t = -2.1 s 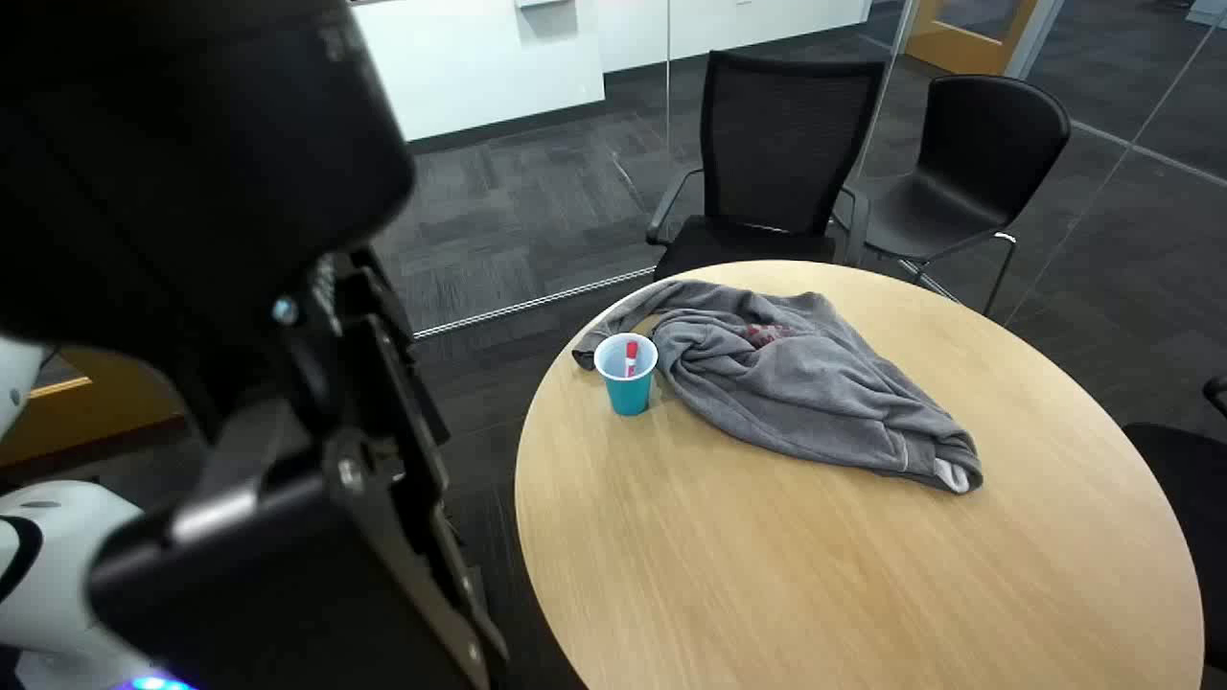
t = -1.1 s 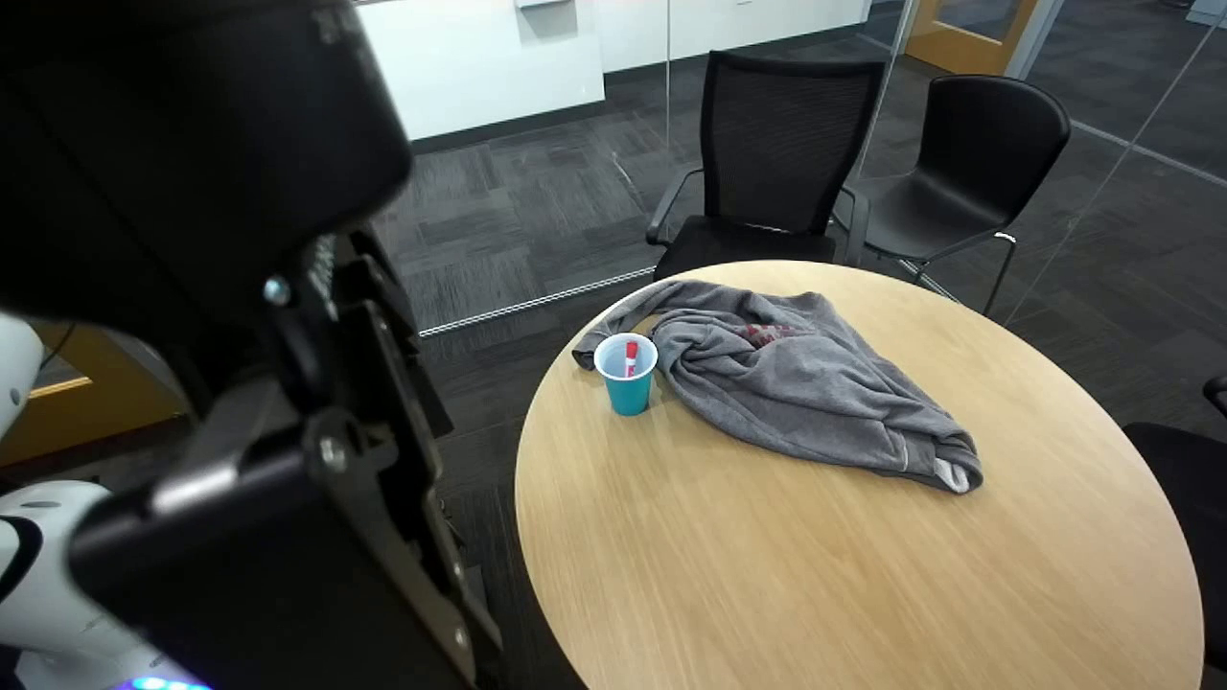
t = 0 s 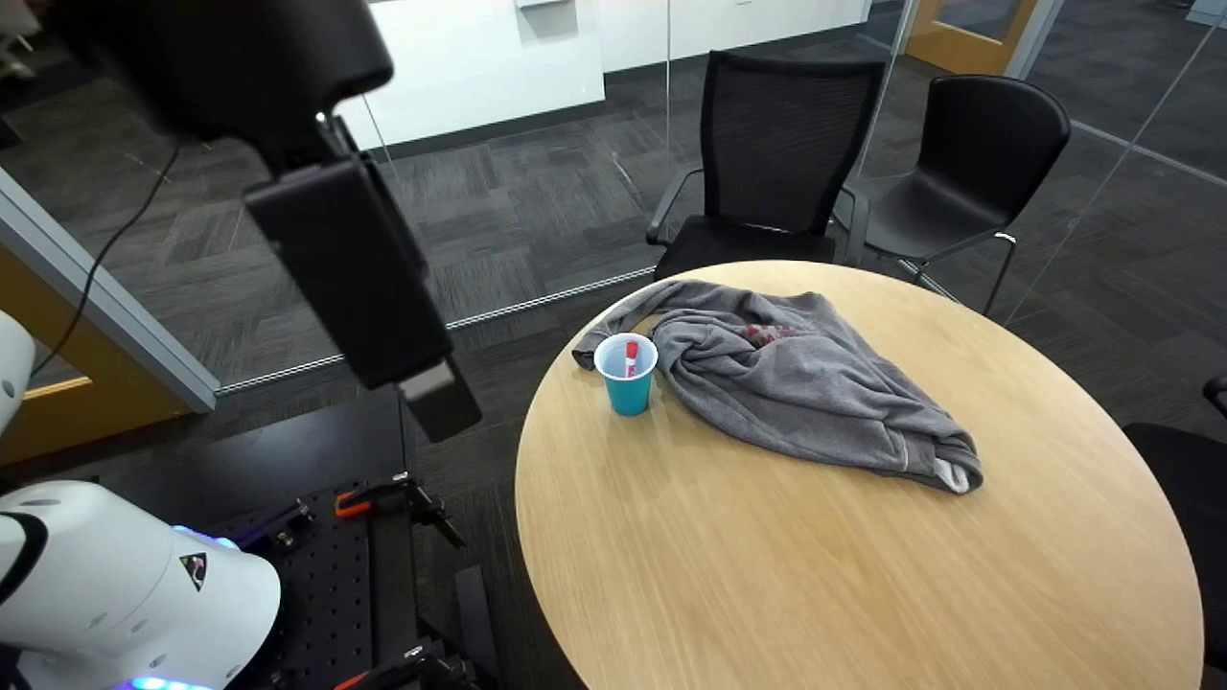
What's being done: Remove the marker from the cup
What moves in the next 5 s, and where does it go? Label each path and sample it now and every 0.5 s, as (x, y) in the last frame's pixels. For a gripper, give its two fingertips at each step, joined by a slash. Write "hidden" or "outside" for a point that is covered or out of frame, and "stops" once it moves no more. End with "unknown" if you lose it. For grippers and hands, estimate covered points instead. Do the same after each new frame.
gripper: (469, 418)/(428, 330) (611, 346)/(544, 292) (662, 318)/(604, 271) (693, 315)/(630, 271) (711, 304)/(633, 274) (700, 269)/(619, 256) (684, 279)/(605, 279) (685, 280)/(607, 280) (689, 285)/(617, 290) (669, 303)/(602, 310) (646, 329)/(584, 334)

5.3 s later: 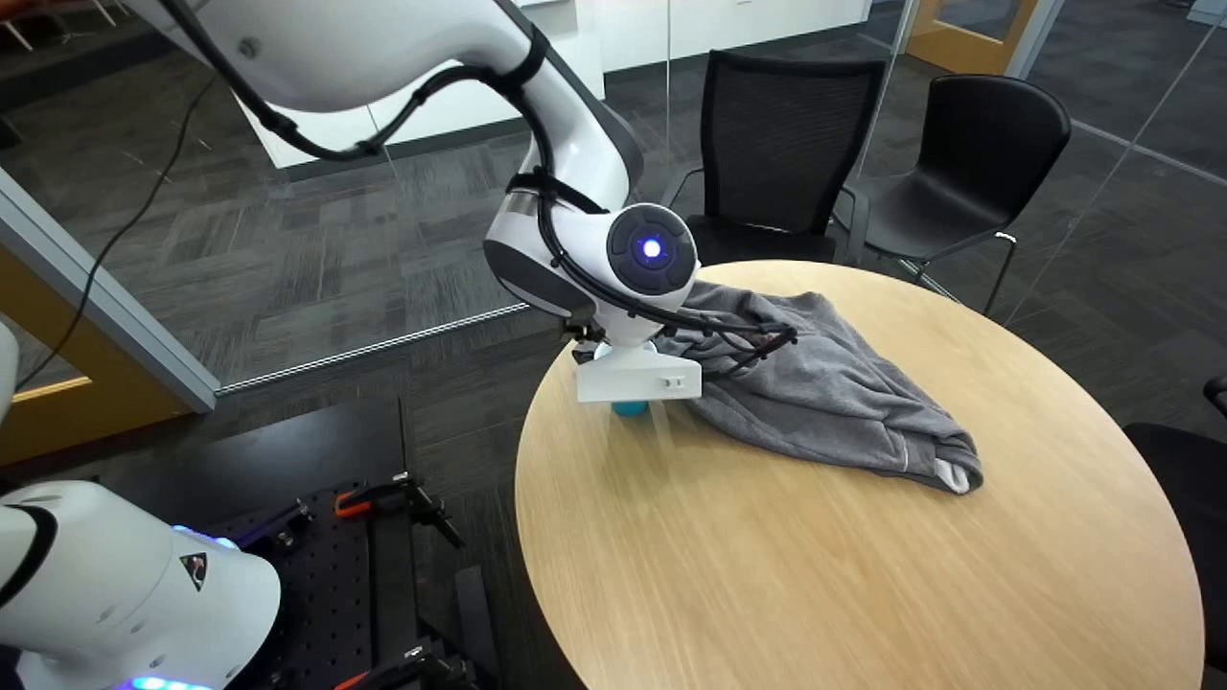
gripper: (644, 336)/(584, 340) (644, 337)/(585, 341) (644, 338)/(584, 341) (631, 342)/(589, 344) (634, 349)/(592, 348) (630, 356)/(593, 355) (632, 359)/(598, 357) (638, 357)/(606, 356) (643, 358)/(613, 357) (646, 360)/(622, 359) (645, 356)/(634, 356)

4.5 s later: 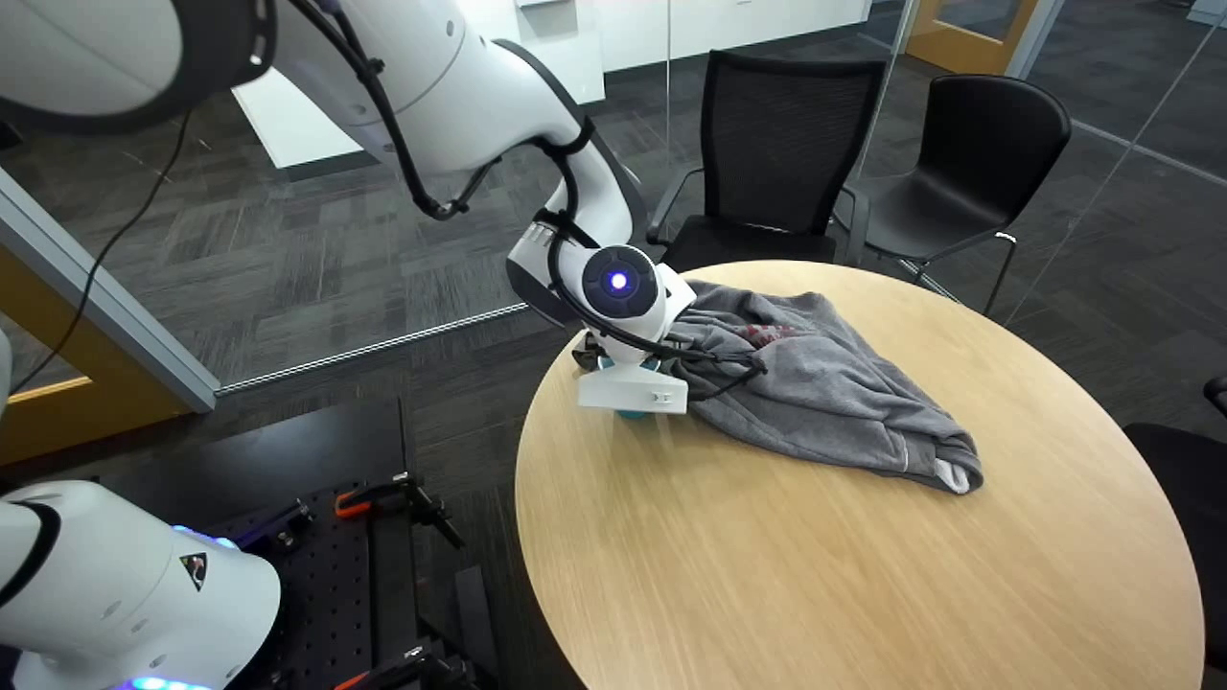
red and white marker: hidden hidden hidden hidden hidden (644, 332) (641, 359) (646, 385) hidden (646, 428) (662, 431)
gripper: (646, 360)/(624, 359) (645, 356)/(634, 356) (647, 353)/(636, 353) (648, 340)/(637, 339) (649, 321)/(637, 321) (641, 299)/(629, 300) (635, 321)/(622, 321) (652, 363)/(638, 362) (644, 389)/(629, 385) (666, 383)/(651, 376) (697, 395)/(683, 387)

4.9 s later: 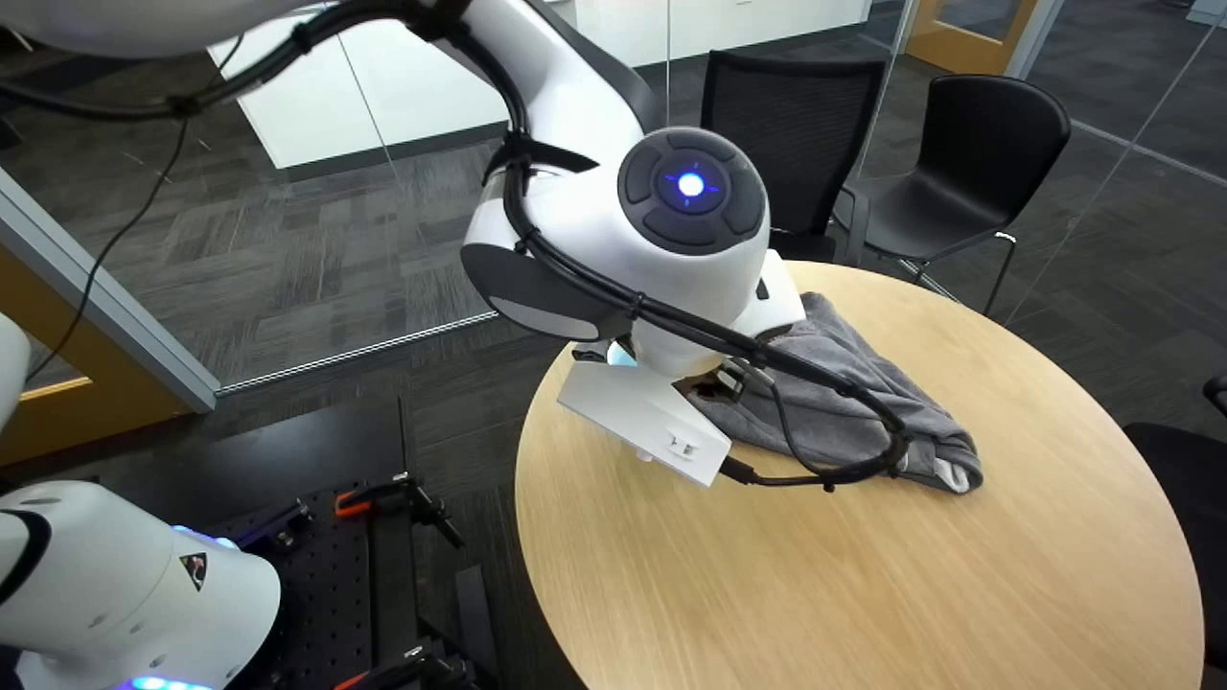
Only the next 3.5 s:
red and white marker: (658, 426) (690, 465) (704, 469) (710, 472) (713, 485) stops
gripper: (687, 390)/(673, 383) (726, 436)/(714, 426) (740, 453)/(731, 442) (744, 455)/(736, 444) (747, 472)/(740, 461) (742, 480)/(735, 470) (743, 487)/(737, 476) (753, 496)/(735, 465)

